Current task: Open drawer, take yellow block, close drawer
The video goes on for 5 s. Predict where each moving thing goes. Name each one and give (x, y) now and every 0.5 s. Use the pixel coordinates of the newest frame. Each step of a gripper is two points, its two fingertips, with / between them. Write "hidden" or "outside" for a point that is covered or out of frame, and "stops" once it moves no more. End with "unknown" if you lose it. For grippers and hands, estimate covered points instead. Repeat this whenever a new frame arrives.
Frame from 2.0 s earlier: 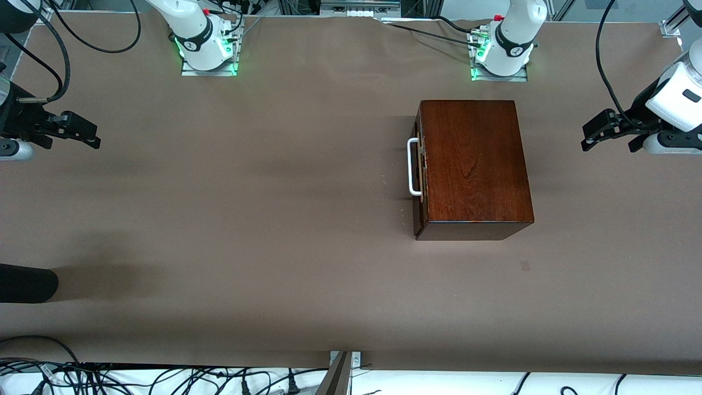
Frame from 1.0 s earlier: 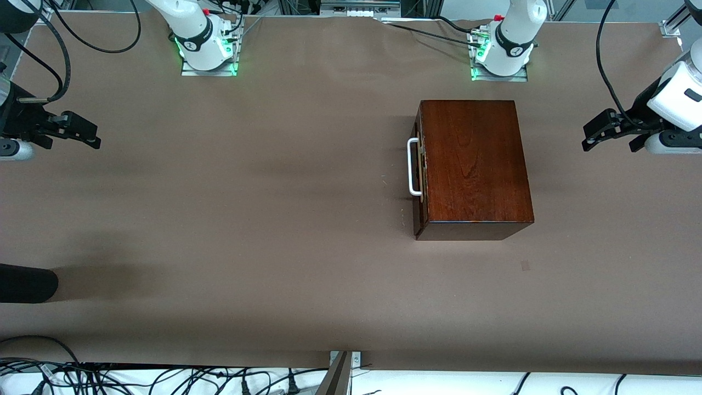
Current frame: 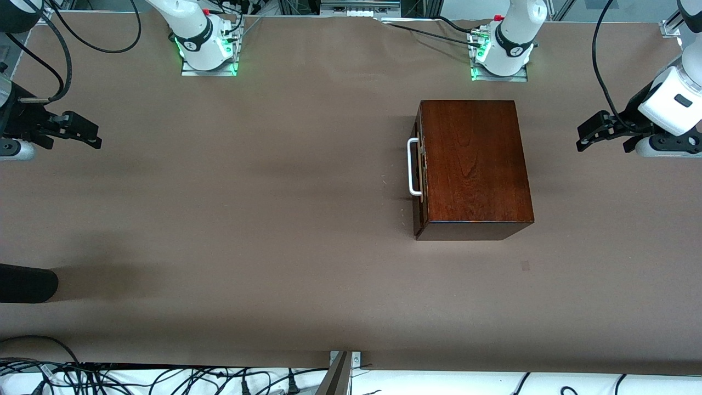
robot's left gripper: (580, 148)/(624, 148) (575, 147)/(618, 148) (572, 149)/(615, 150) (565, 147)/(608, 149) (488, 146)/(530, 148) (392, 145)/(428, 143) (383, 156)/(417, 155) (378, 151)/(410, 150) (379, 156)/(410, 155) (382, 161)/(413, 160) (382, 161)/(412, 160)

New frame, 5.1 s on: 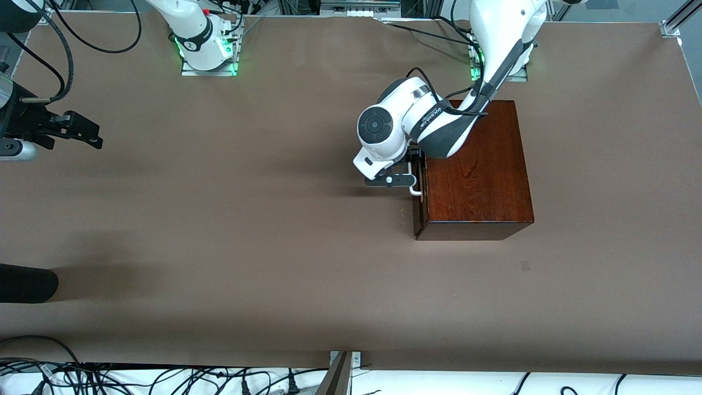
wooden drawer with white handle: (467, 168) (466, 168) (452, 168) (442, 168) (434, 168) (426, 168) (420, 168) stops
yellow block: hidden hidden (420, 144) (413, 144) (405, 143) (397, 143) (391, 143) stops
robot's left gripper: (382, 161)/(412, 160) (380, 160)/(410, 159) (365, 154)/(395, 151) (355, 151)/(385, 148) (344, 149)/(374, 147) (337, 148)/(366, 146) (334, 148)/(363, 146) (334, 142)/(363, 139) (339, 125)/(373, 121) (411, 142)/(453, 138) (504, 136)/(548, 131)
robot's right gripper: (54, 145)/(99, 145) (54, 145)/(99, 145) (54, 145)/(99, 145) (54, 145)/(99, 145) (54, 145)/(99, 145) (55, 145)/(99, 145) (55, 148)/(99, 148) (54, 148)/(99, 148) (53, 148)/(98, 148) (71, 146)/(114, 149) (186, 121)/(220, 137)

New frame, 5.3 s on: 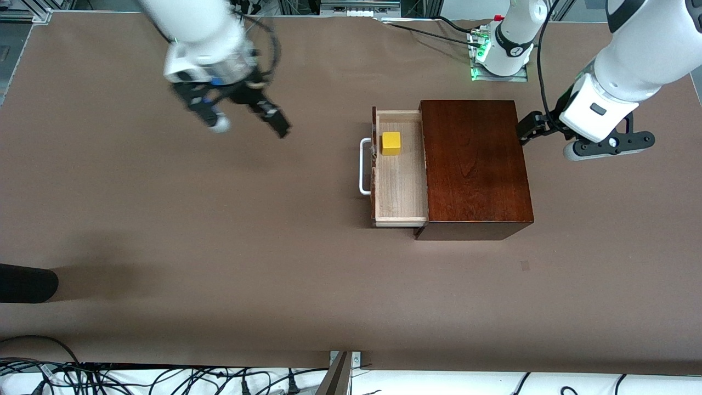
yellow block: (391, 143) (391, 143) (391, 143) (391, 143) (391, 143) (394, 137) (354, 130) (265, 147) (220, 159) (228, 170) (248, 173)
robot's left gripper: (521, 141)/(564, 135) (546, 149)/(586, 144) (566, 153)/(607, 147) (564, 155)/(605, 150) (563, 160)/(603, 154) (566, 162)/(606, 156) (585, 173)/(624, 165) (583, 172)/(622, 165) (576, 163)/(618, 155) stops
robot's right gripper: (256, 112)/(282, 135) (352, 105)/(361, 135) (388, 119)/(390, 147) (393, 125)/(394, 152) (390, 132)/(390, 156) (393, 133)/(394, 149) (360, 116)/(367, 135) (259, 139)/(274, 155) (204, 151)/(221, 161) (218, 168)/(235, 170) (241, 176)/(258, 176)

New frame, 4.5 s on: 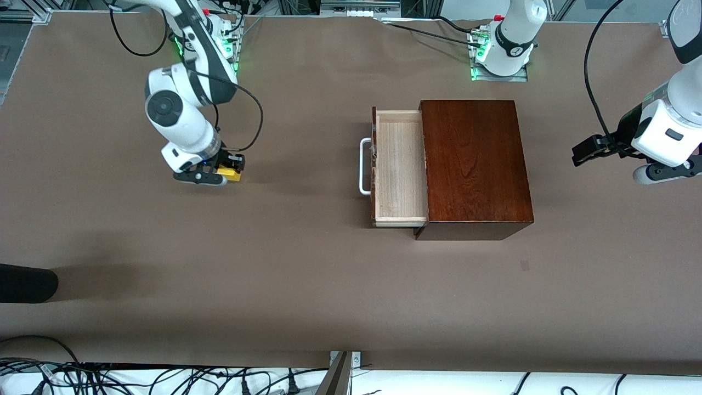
yellow block: (229, 171) (250, 174) (257, 174) stops
robot's left gripper: (576, 161)/(618, 153) (578, 165)/(621, 157) (585, 165)/(625, 155) (553, 163)/(593, 153) (469, 146)/(504, 128) (392, 135)/(419, 110) (345, 148)/(362, 123) (340, 145)/(343, 142) (353, 157)/(353, 157) (356, 161)/(356, 161) (356, 162)/(356, 162)
robot's right gripper: (220, 169)/(237, 171) (243, 176)/(259, 175) (244, 176)/(266, 175) (206, 175)/(237, 176) (120, 173)/(155, 179) (77, 161)/(115, 167) (55, 146)/(95, 153) stops

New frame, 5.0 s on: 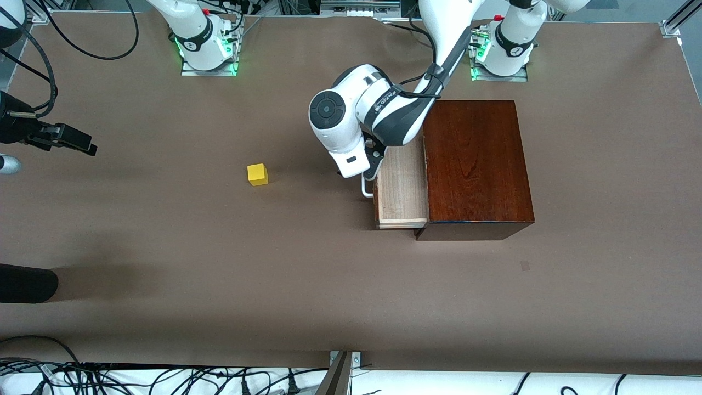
wooden drawer with white handle: (422, 170) (423, 170) (437, 170) (450, 170) (457, 170) (466, 169) stops
robot's left gripper: (356, 162)/(356, 162) (357, 163)/(357, 163) (362, 164)/(362, 164) (388, 171)/(388, 171) (400, 173)/(400, 172) (409, 175)/(409, 175) (413, 176)/(413, 175) (416, 178)/(416, 178) (416, 167)/(416, 167) (453, 169)/(453, 169) (529, 175)/(545, 162)

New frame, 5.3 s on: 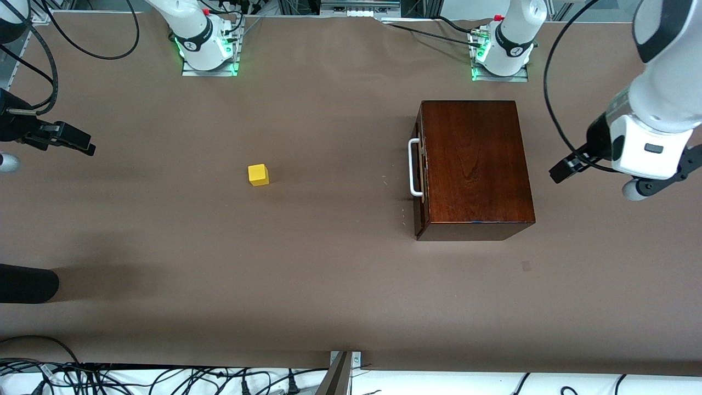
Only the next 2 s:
robot's left gripper: (555, 177)/(585, 160) (578, 154)/(624, 143) (568, 132)/(614, 130) (573, 134)/(619, 135) (579, 137)/(625, 138)

